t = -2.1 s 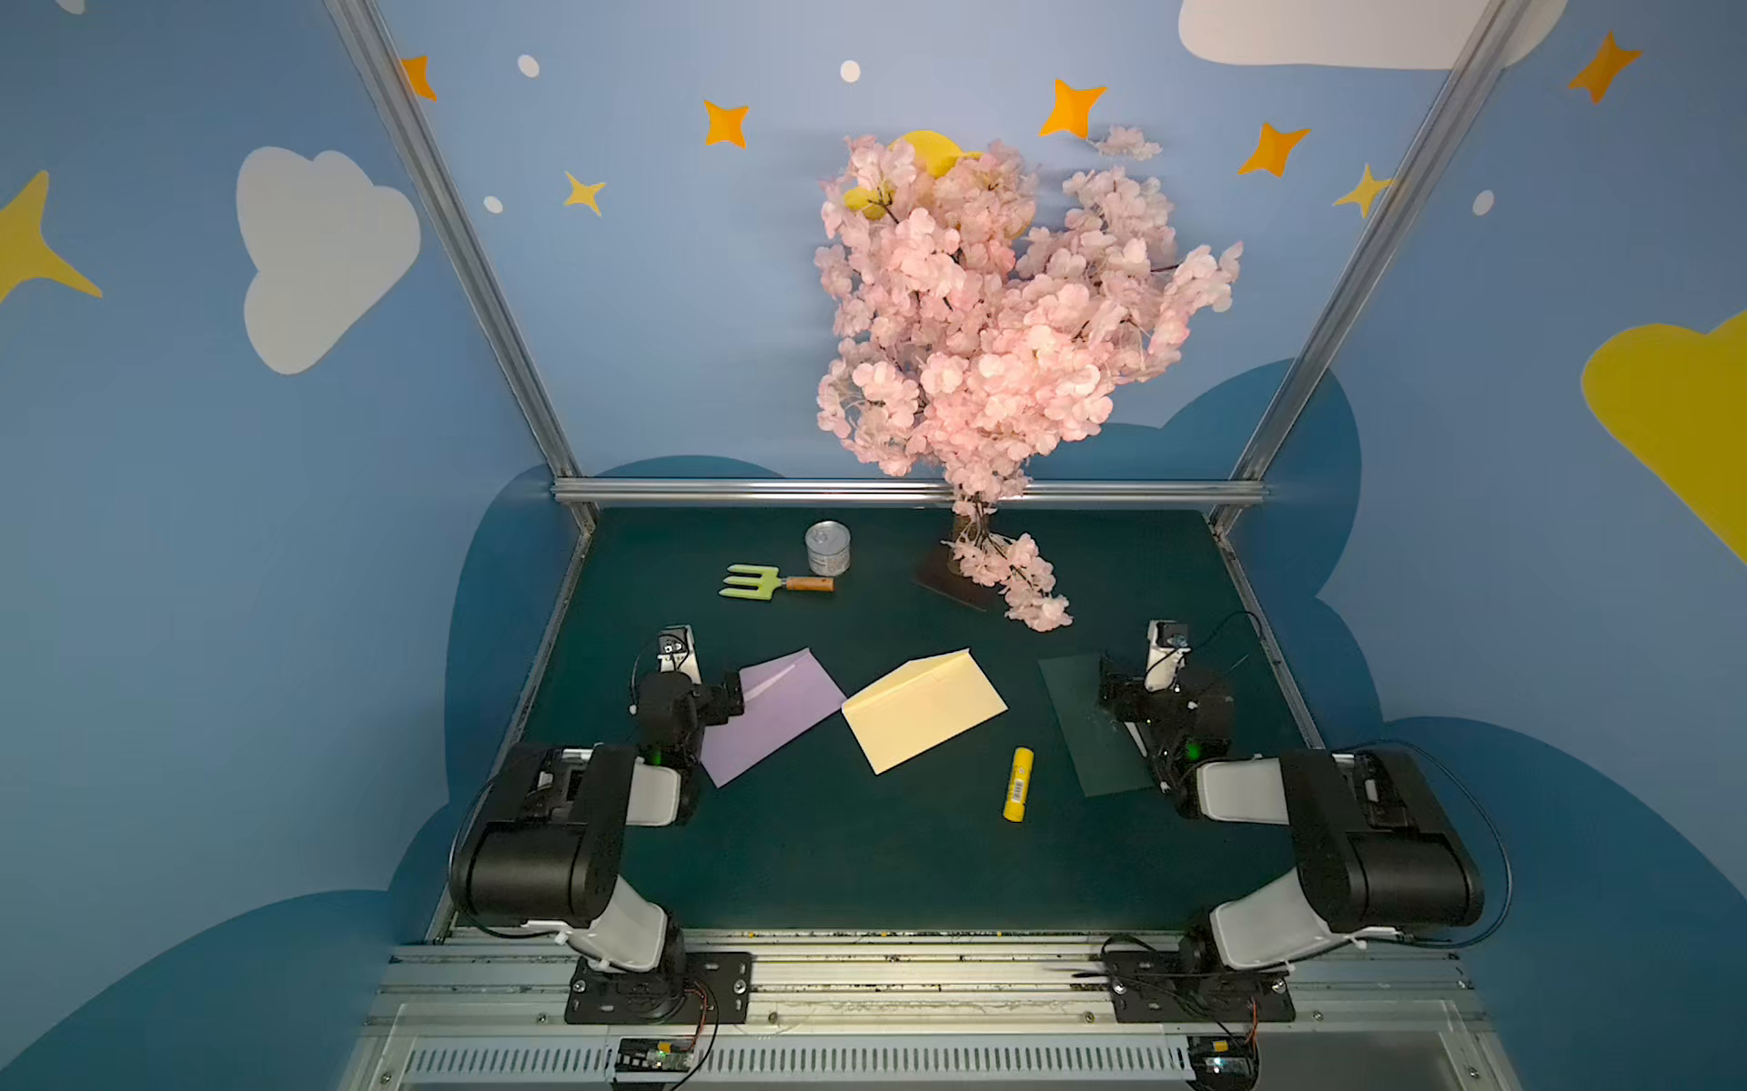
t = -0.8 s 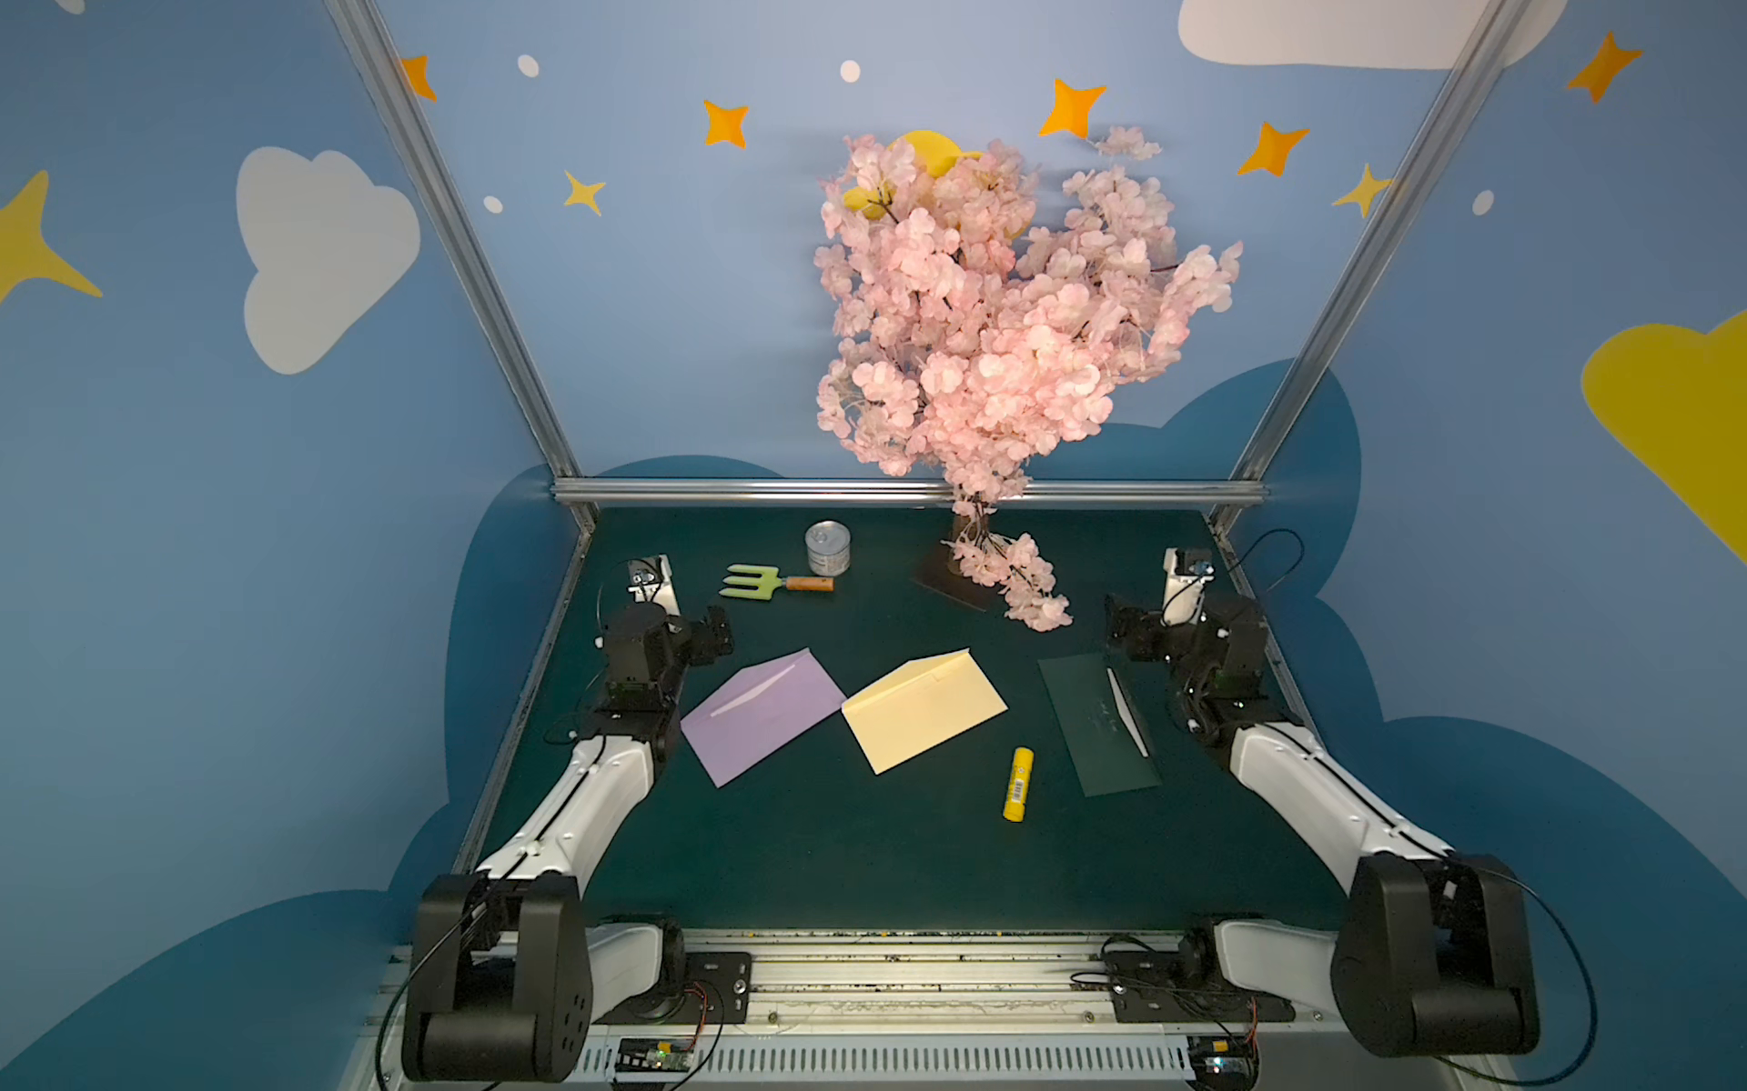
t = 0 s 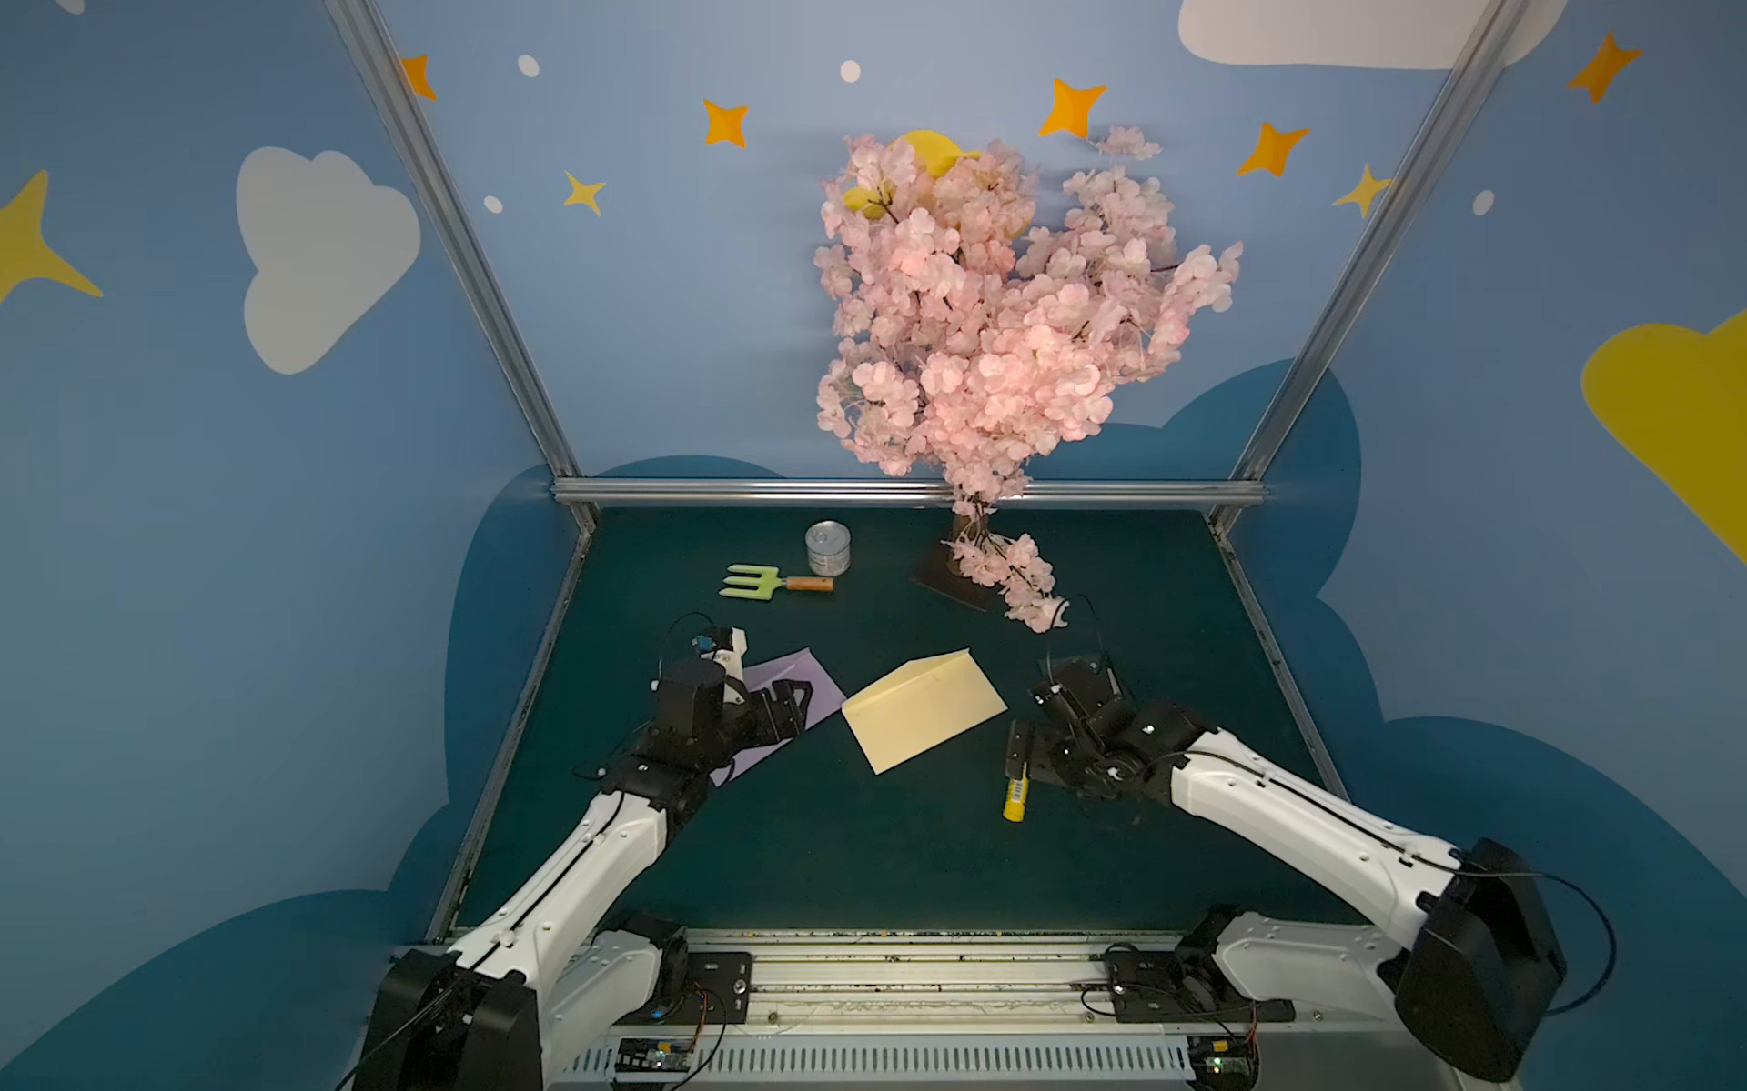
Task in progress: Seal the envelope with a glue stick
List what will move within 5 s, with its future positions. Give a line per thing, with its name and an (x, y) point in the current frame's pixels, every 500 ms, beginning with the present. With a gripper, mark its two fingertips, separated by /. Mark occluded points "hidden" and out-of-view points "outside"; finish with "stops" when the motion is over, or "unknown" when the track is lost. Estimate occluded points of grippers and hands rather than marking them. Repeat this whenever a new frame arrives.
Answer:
yellow glue stick: (1018, 786) (1018, 786) (1010, 783) (994, 786) (954, 768) (937, 754) (930, 758) (924, 759) (919, 745) (912, 694) (940, 671)
yellow glue stick cap: (1024, 758) hidden hidden hidden (940, 740) (926, 727) (918, 730) (910, 732) (903, 719) (893, 677) (922, 662)
left gripper: (811, 690)/(803, 728) (827, 706)/(813, 747) (827, 706)/(813, 747) (835, 704)/(822, 745) (869, 709)/(855, 730) (895, 714)/(888, 729) (920, 721)/(914, 734) (928, 722)/(923, 733) (923, 710)/(916, 724) (910, 668)/(900, 690) (935, 660)/(943, 673)
right gripper: (1010, 777)/(1018, 726) (994, 788)/(1040, 788) (999, 794)/(1026, 791) (983, 796)/(1007, 791) (951, 785)/(966, 772) (933, 773)/(947, 761) (926, 776)/(940, 762) (920, 776)/(934, 763) (919, 761)/(934, 747) (943, 705)/(946, 684) (962, 701)/(954, 644)

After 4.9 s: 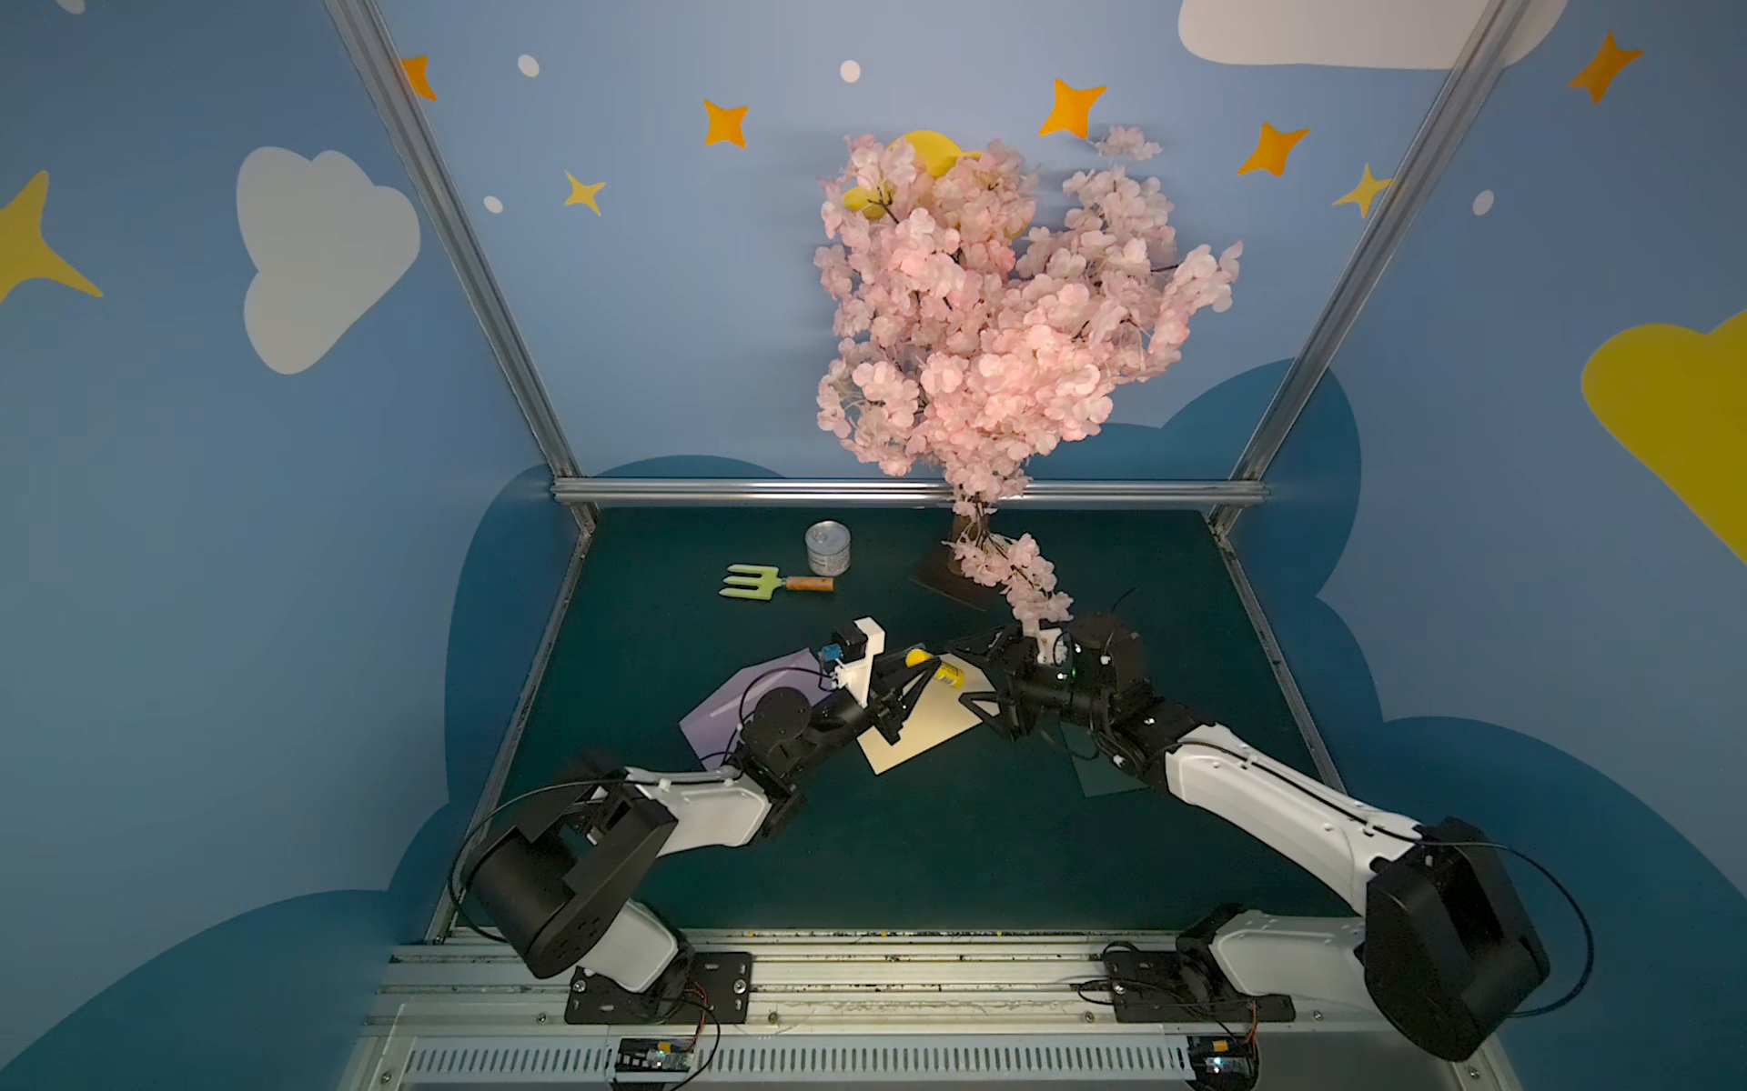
yellow glue stick: (936, 668) (954, 680) (955, 681) (953, 677) (999, 650) (999, 661) (985, 661) (973, 668) (970, 676) stops
yellow glue stick cap: (917, 657) (942, 682) (947, 689) (945, 688) (984, 672) (987, 688) (975, 688) (959, 695) (954, 703) stops
left gripper: (934, 657)/(939, 668) (940, 671)/(957, 691) (937, 677)/(961, 701) (932, 672)/(963, 701) (893, 624)/(948, 663) (932, 670)/(944, 687) (971, 693)/(971, 704) (980, 693)/(977, 704) (974, 702)/(972, 713) stops
right gripper: (961, 701)/(953, 646) (968, 703)/(957, 635) (966, 697)/(954, 635) (964, 684)/(958, 650) (1010, 642)/(1002, 616) (1003, 648)/(1004, 626) (988, 645)/(989, 624) (975, 651)/(973, 629) (976, 661)/(974, 640) stops

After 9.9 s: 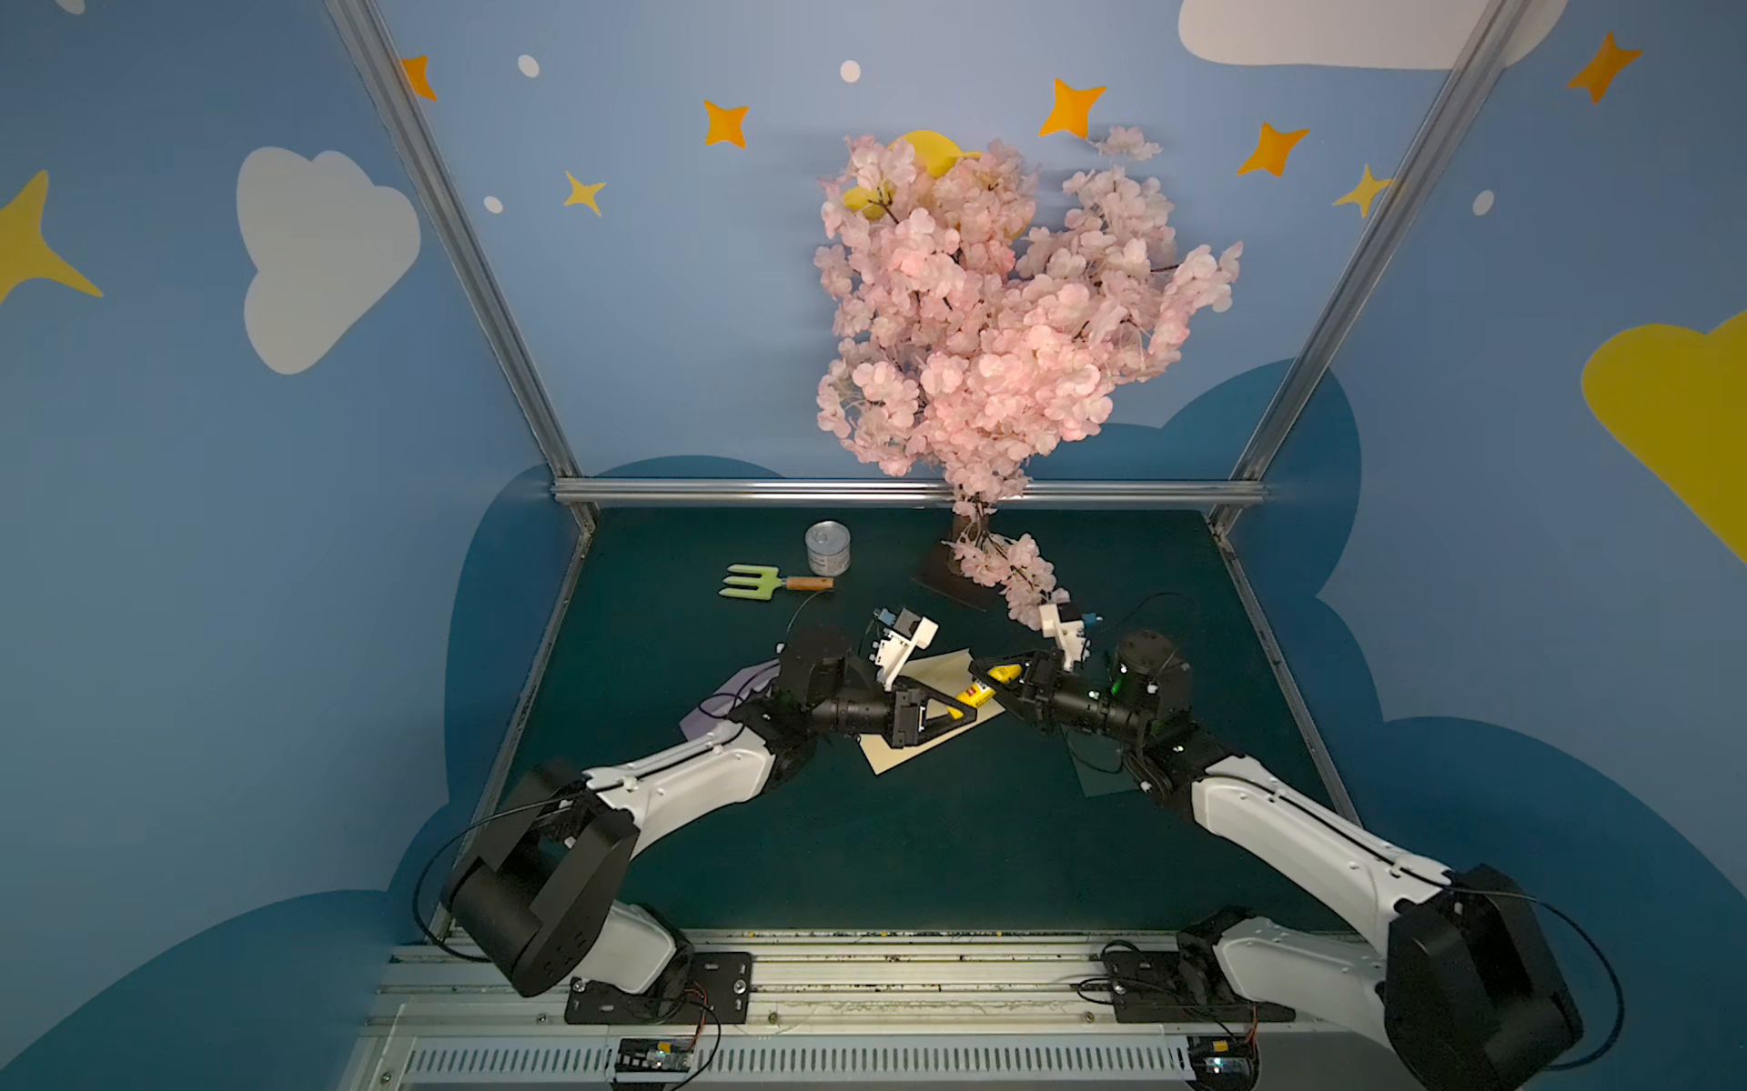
yellow glue stick: (985, 687) (994, 698) (999, 698) (964, 697) (931, 693) (914, 698) (914, 693) (917, 673) (940, 681) stops
yellow glue stick cap: (958, 709) (966, 715) (972, 715) (938, 716) (906, 717) (893, 720) (892, 715) (895, 697) (918, 706) stops
left gripper: (977, 709)/(972, 720) (980, 715)/(969, 728) (983, 717)/(972, 731) (954, 719)/(946, 731) (925, 720)/(920, 731) (909, 723)/(904, 734) (909, 718)/(904, 729) (914, 702)/(908, 713) (938, 705)/(932, 718) (947, 706)/(942, 720) (952, 710)/(947, 722)
right gripper: (988, 685)/(977, 666) (999, 690)/(991, 674) (1007, 693)/(999, 676) (1021, 670)/(1017, 657) (1021, 666)/(1021, 655) (1022, 744)/(991, 705) (1013, 740)/(982, 701) (999, 695)/(974, 657) (970, 680)/(955, 653) (956, 674)/(947, 654) (962, 667)/(955, 648)

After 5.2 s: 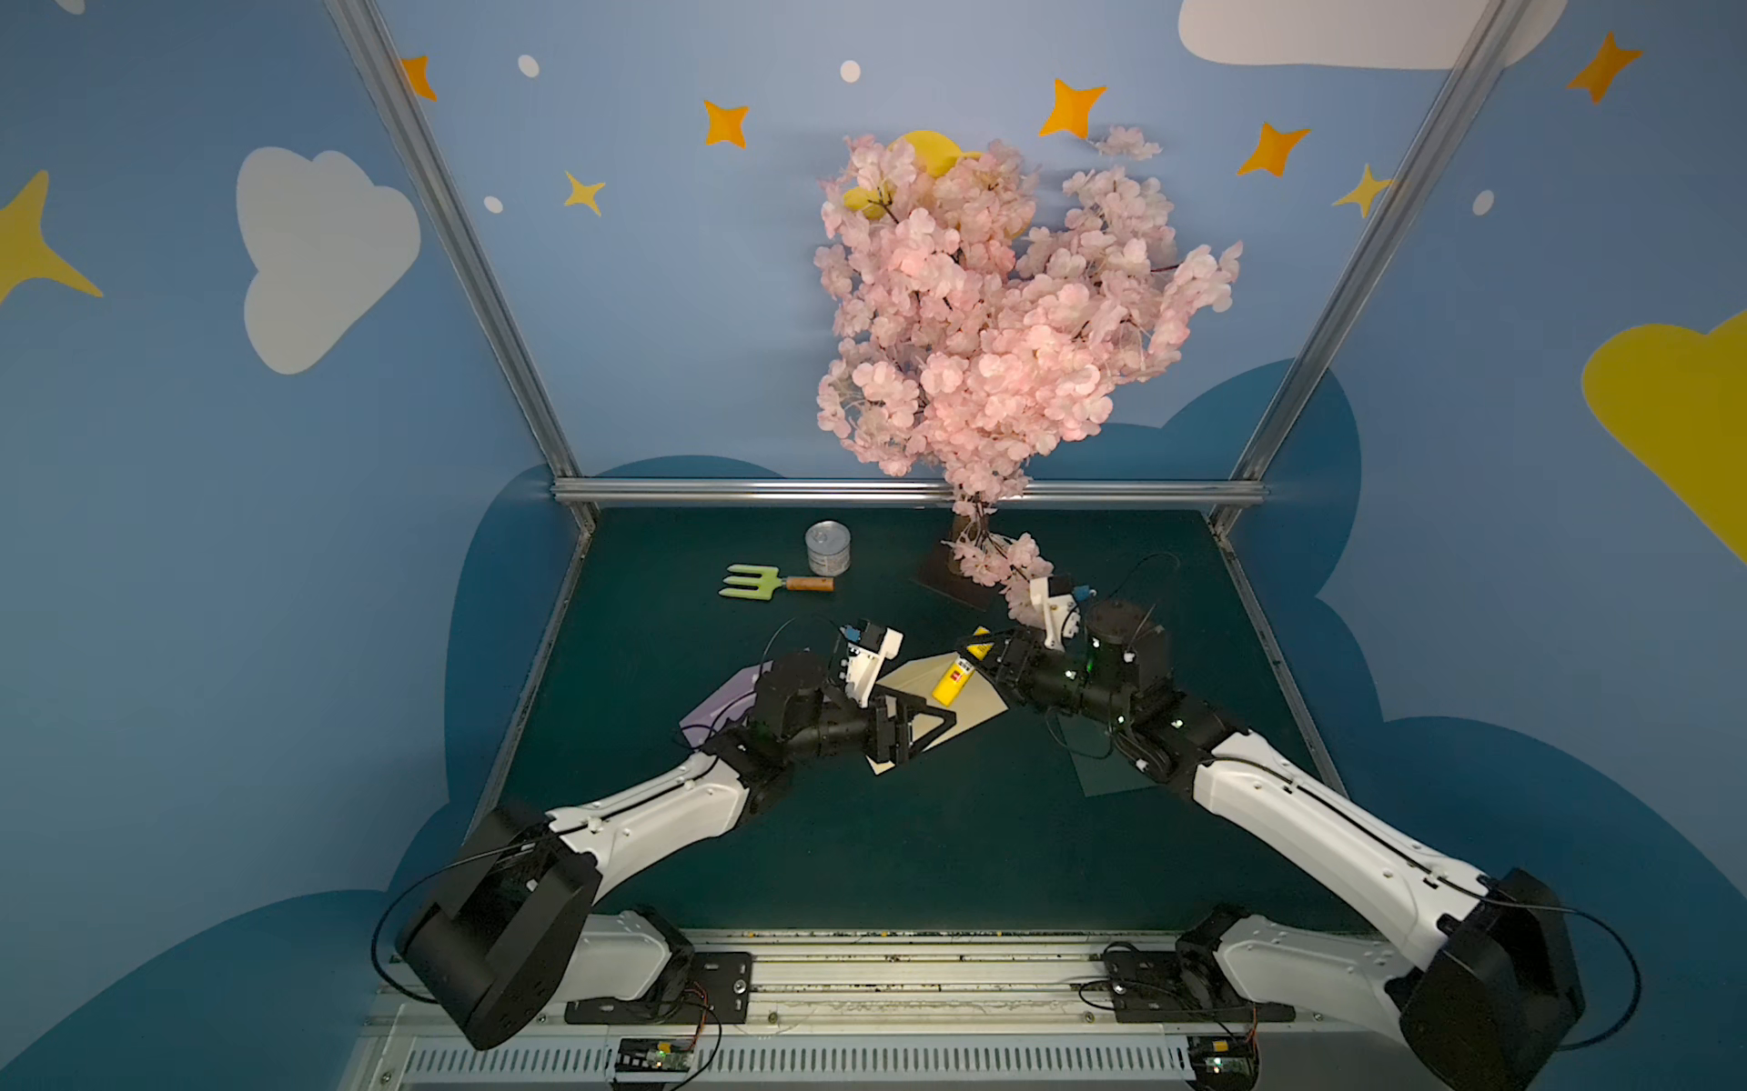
yellow glue stick: (958, 676) (958, 681) (958, 682) (959, 679) (961, 675) (962, 670) (971, 680) (983, 691) (996, 693) stops
yellow glue stick cap: (936, 701) (939, 706) (939, 706) (942, 703) (942, 700) (947, 697) (956, 706) (962, 712) stops
left gripper: (955, 712)/(950, 723) (958, 712)/(955, 723) (958, 710)/(953, 721) (958, 706)/(955, 717) (958, 705)/(955, 716) (960, 702)/(955, 714) (970, 709)/(964, 722) (976, 719)/(967, 730) stops
right gripper: (966, 663)/(961, 644) (964, 667)/(956, 648) (964, 670)/(953, 651) (964, 672)/(951, 652) (962, 673)/(945, 652) (957, 670)/(948, 653) (964, 679)/(955, 660) (977, 689)/(967, 670) (991, 693)/(983, 674) (1005, 677)/(999, 656) (1009, 682)/(1004, 663)

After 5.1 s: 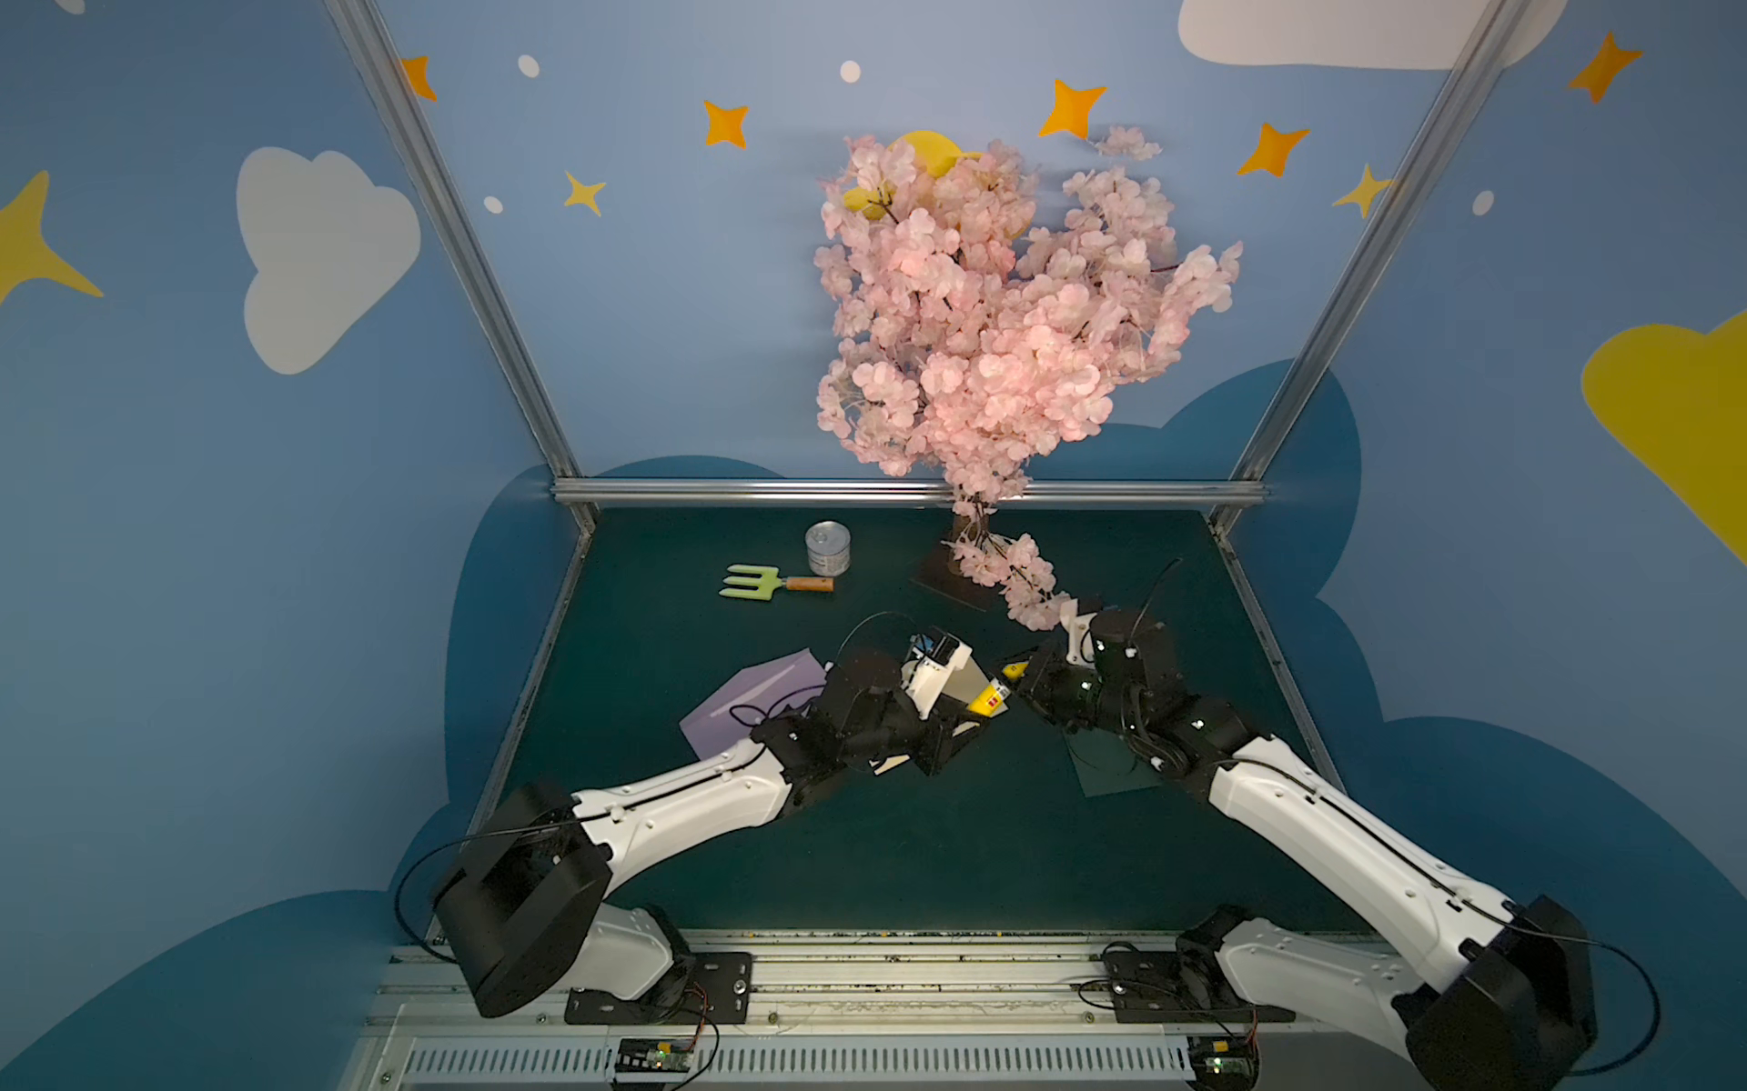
yellow glue stick: (1005, 685) (1032, 687) (1059, 690) (1086, 693) (1059, 742) (1056, 742) (1053, 743) (1051, 747) (1051, 747) (1040, 745) (1024, 742)
yellow glue stick cap: (974, 709) (964, 736) (953, 762) (942, 788) (958, 802) stops
left gripper: (985, 717)/(972, 731) (975, 740)/(961, 756) (964, 763)/(950, 782) (953, 786)/(939, 807) (969, 796)/(953, 818) (966, 807)/(949, 826) (977, 815)/(958, 834) (979, 813)/(957, 832) (974, 789)/(944, 810) (978, 769)/(945, 792) (991, 764)/(958, 788)
right gripper: (1010, 685)/(1005, 666) (1036, 687)/(1031, 667) (1063, 690)/(1057, 669) (1089, 693)/(1084, 671) (1065, 728)/(1062, 712) (1061, 728)/(1056, 712) (1059, 729)/(1054, 713) (1059, 734)/(1054, 717) (1059, 734)/(1052, 717) (1048, 733)/(1041, 716) (1032, 731)/(1026, 715)

